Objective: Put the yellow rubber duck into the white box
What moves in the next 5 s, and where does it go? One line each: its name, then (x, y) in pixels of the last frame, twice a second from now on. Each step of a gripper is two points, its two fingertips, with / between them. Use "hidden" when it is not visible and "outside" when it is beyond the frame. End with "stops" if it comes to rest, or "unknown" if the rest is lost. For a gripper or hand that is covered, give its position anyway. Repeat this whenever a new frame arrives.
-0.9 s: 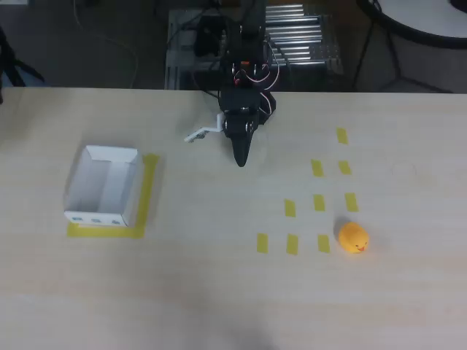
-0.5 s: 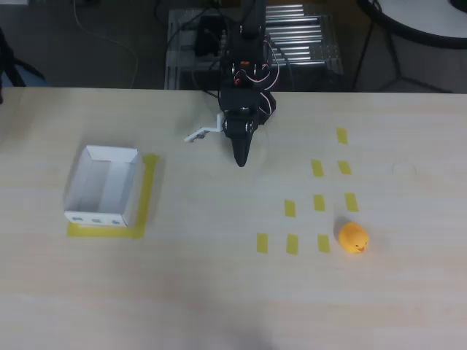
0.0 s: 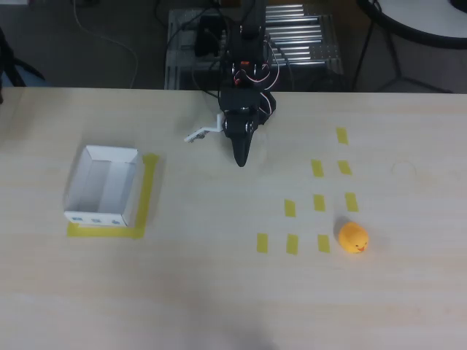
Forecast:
gripper: (242, 167)/(242, 167) (242, 167)/(242, 167) (243, 167)/(243, 167) (243, 169)/(243, 169) (235, 147)/(235, 147) (252, 164)/(281, 186) (283, 181)/(319, 214) (303, 210)/(343, 246) (325, 217)/(370, 250) (333, 222)/(375, 252) (337, 234)/(351, 245)

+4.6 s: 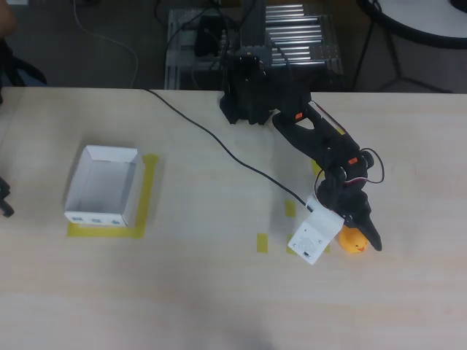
yellow rubber duck: (353, 238) (350, 234) (346, 230) (260, 124) (110, 82) (111, 129) (109, 165) (101, 164) (96, 178) (100, 182) (100, 182)
gripper: (334, 223)/(373, 253) (338, 237)/(346, 243) (337, 235)/(343, 241) (252, 139)/(253, 136) (101, 85)/(95, 79) (104, 154)/(98, 154) (104, 160)/(98, 160) (98, 158)/(91, 158) (83, 158)/(74, 157) (86, 163)/(74, 162) (158, 139)/(158, 139)

